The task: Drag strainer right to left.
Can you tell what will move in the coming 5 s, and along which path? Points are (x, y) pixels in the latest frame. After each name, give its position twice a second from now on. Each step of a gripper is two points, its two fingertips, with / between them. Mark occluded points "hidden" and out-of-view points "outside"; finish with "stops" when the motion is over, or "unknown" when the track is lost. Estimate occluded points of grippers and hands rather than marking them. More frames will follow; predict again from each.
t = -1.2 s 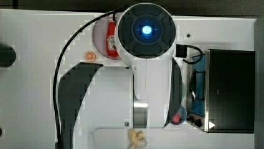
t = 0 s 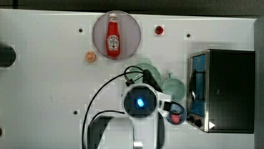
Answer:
green oval strainer: (145, 89) (145, 89) (145, 89) (142, 88) (134, 89) (124, 90) (113, 92) (99, 91) (86, 90) (75, 90) (65, 90)
gripper: (144, 108)/(133, 89) (135, 104)/(130, 87) (130, 95)/(128, 78) (128, 99)/(127, 82) (121, 98)/(119, 82) (110, 102)/(108, 86) (97, 99)/(97, 82) (82, 95)/(82, 79) (73, 94)/(75, 78) (61, 94)/(62, 77) (52, 99)/(53, 82)

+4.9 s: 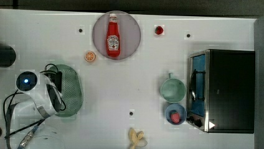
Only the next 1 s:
green oval strainer: (66, 91) (61, 90) (59, 90)

